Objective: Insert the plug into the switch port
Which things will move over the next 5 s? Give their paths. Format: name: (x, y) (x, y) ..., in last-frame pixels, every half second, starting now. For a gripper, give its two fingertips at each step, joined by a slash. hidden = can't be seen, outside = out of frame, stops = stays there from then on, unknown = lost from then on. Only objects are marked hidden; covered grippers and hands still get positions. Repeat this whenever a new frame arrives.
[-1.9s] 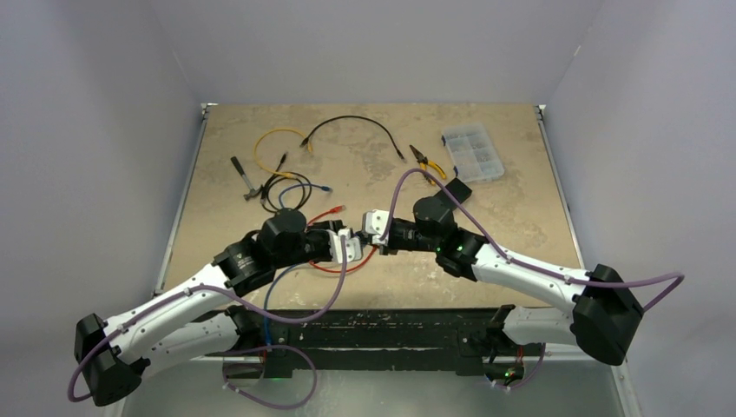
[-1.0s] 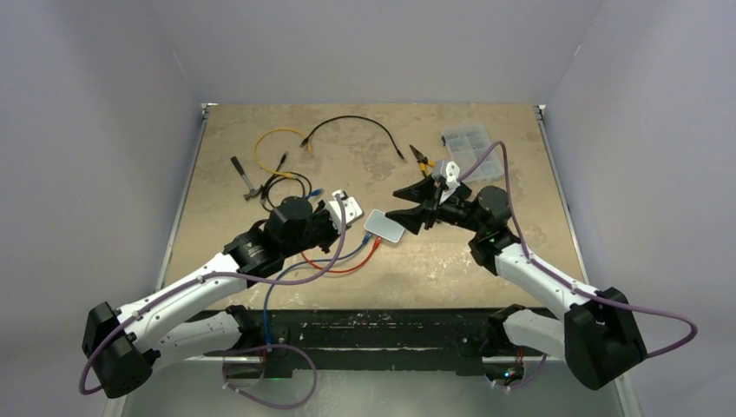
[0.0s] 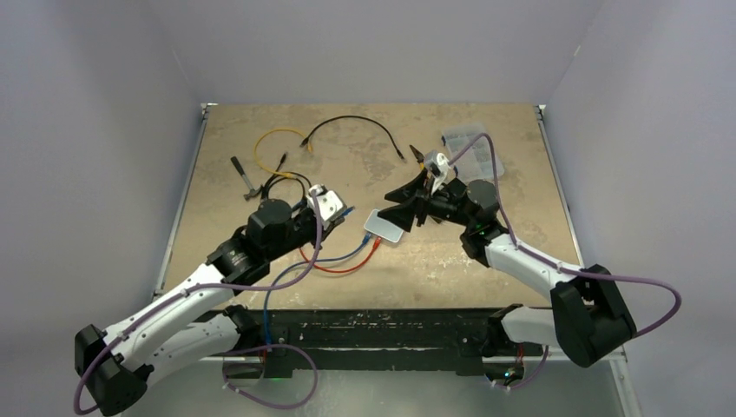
blue ethernet cable: (311, 211) (299, 223) (296, 225) (296, 226) (297, 227) (303, 227) (317, 219) (317, 242) (316, 265) (315, 289) (320, 285)
robot's left gripper: (342, 216)/(343, 217) (344, 219)/(345, 221) (341, 216)/(342, 218) (343, 219)/(344, 221) (344, 222)/(345, 224) (334, 213)/(345, 228) (353, 206)/(363, 225) (368, 222)/(370, 243) (374, 230)/(374, 244) stops
robot's right gripper: (378, 212)/(384, 196) (360, 208)/(367, 204) (359, 214)/(362, 215) (349, 212)/(351, 214) (348, 212)/(348, 213) (350, 211)/(351, 211) (365, 209)/(365, 205) (371, 226)/(370, 222) (371, 234)/(370, 230) (370, 238)/(369, 234) (372, 227)/(371, 223)

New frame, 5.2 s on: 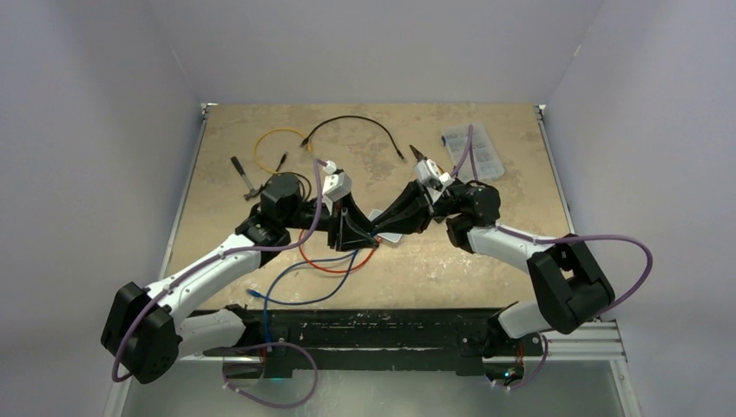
blue ethernet cable: (321, 283) (320, 287) (311, 266) (312, 252) (335, 306) (339, 313) (340, 316) (340, 318) stops
robot's left gripper: (379, 232)/(378, 243) (379, 237)/(379, 239) (353, 206)/(354, 208) (326, 162)/(328, 164) (352, 236)/(353, 238) (367, 245)/(368, 247) (372, 238)/(374, 240) (372, 244)/(373, 246) (369, 253)/(370, 255) stops
robot's right gripper: (373, 227)/(372, 223) (375, 227)/(373, 222) (380, 210)/(378, 187) (378, 184)/(389, 167) (389, 195)/(404, 184) (386, 221)/(393, 211) (380, 226)/(384, 220) (380, 236)/(383, 227) (374, 249)/(374, 236) (374, 250)/(373, 240) (375, 251)/(374, 243)

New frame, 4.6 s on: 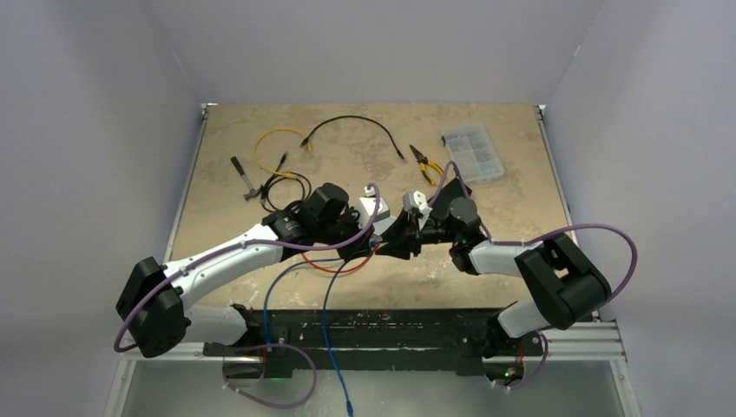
robot's left gripper: (370, 251)/(371, 253) (372, 254)/(372, 256) (372, 256)/(372, 258) (368, 250)/(372, 259) (360, 241)/(367, 256) (369, 246)/(375, 261) (375, 257)/(380, 269) (382, 261)/(383, 264) (383, 261)/(385, 266) stops
robot's right gripper: (374, 251)/(373, 241) (375, 252)/(374, 244) (374, 250)/(374, 246) (374, 250)/(374, 249) (380, 259)/(379, 258) (383, 263)/(383, 262) stops

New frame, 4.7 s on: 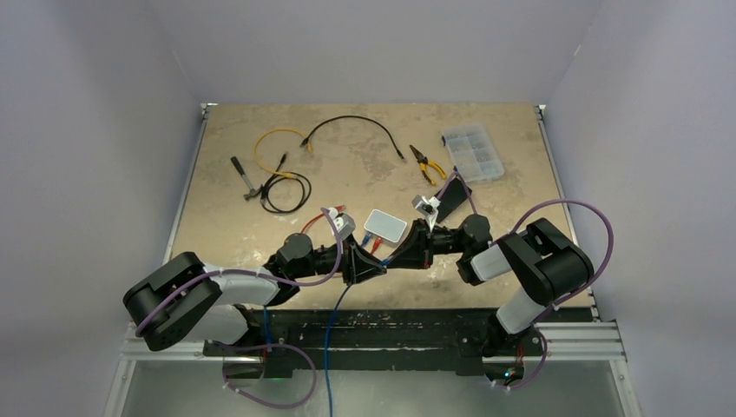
blue ethernet cable: (339, 332) (339, 332) (338, 332) (343, 334) (360, 338) (365, 338) (360, 335) stops
robot's left gripper: (385, 265)/(386, 269) (383, 264)/(383, 265) (378, 266)/(379, 267) (379, 265)/(380, 267) (378, 266)/(379, 268) (372, 262)/(373, 263) stops
robot's right gripper: (386, 261)/(386, 261) (386, 261)/(385, 257) (391, 236)/(392, 227) (392, 197)/(404, 191) (393, 211)/(406, 208) (387, 227)/(394, 224) (385, 232)/(390, 229) stops

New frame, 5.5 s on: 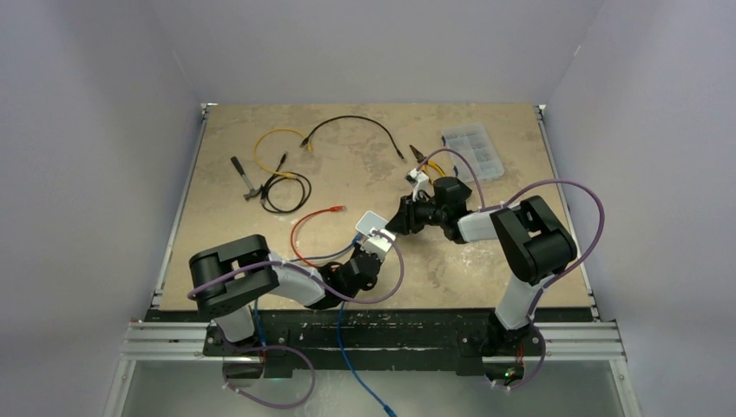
white network switch: (375, 229) (375, 229) (373, 231) (371, 231) (371, 230) (371, 230) (371, 230) (371, 227) (364, 225) (357, 224) (353, 224)
red ethernet cable: (322, 241) (323, 241) (323, 242) (320, 242) (320, 242) (320, 242) (320, 242) (319, 241) (313, 240) (307, 239) (301, 237)
robot's left gripper: (374, 253)/(376, 254) (376, 251)/(378, 252) (375, 249)/(381, 253) (368, 255)/(379, 262) (369, 254)/(375, 258) (373, 254)/(375, 256) (374, 253)/(376, 254) (373, 250)/(375, 252) (363, 245)/(365, 247) (360, 242)/(362, 244) (351, 244)/(354, 246)
robot's right gripper: (385, 228)/(390, 225) (384, 226)/(389, 223) (383, 227)/(388, 224) (383, 228)/(388, 225) (382, 228)/(388, 224) (381, 226)/(387, 222) (378, 222)/(384, 218) (377, 220)/(378, 218) (370, 218)/(371, 216) (361, 217)/(362, 215) (360, 219)/(361, 218)

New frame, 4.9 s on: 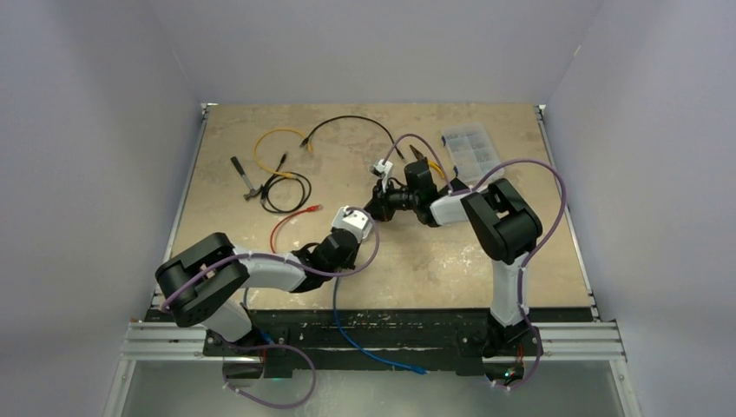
white network switch: (353, 223) (353, 227) (356, 233) (358, 235) (359, 234) (361, 232) (358, 231) (354, 226) (359, 219) (366, 210) (373, 200)
red ethernet cable: (301, 237) (299, 237) (301, 239) (302, 240) (304, 242) (307, 247) (302, 246) (298, 244) (304, 239) (312, 232) (319, 225)
blue ethernet cable: (276, 280) (274, 281) (274, 283) (275, 283) (277, 283) (280, 283) (278, 283) (275, 281) (279, 277) (283, 271) (287, 266)
robot's left gripper: (352, 243)/(355, 244) (347, 248)/(349, 249) (350, 251)/(352, 252) (352, 254)/(354, 255) (353, 259)/(355, 261) (359, 257)/(361, 259) (357, 252)/(359, 255) (354, 248)/(356, 250) (355, 242)/(357, 244) (357, 239)/(359, 241) (348, 219)/(360, 232)
robot's right gripper: (360, 218)/(360, 216) (367, 241)/(374, 234) (368, 235)/(377, 233) (362, 234)/(368, 234) (365, 239)/(366, 240) (369, 236)/(369, 235) (365, 236)/(366, 234) (361, 234)/(362, 231) (358, 229)/(359, 226) (365, 222)/(366, 220) (380, 203)/(382, 201)

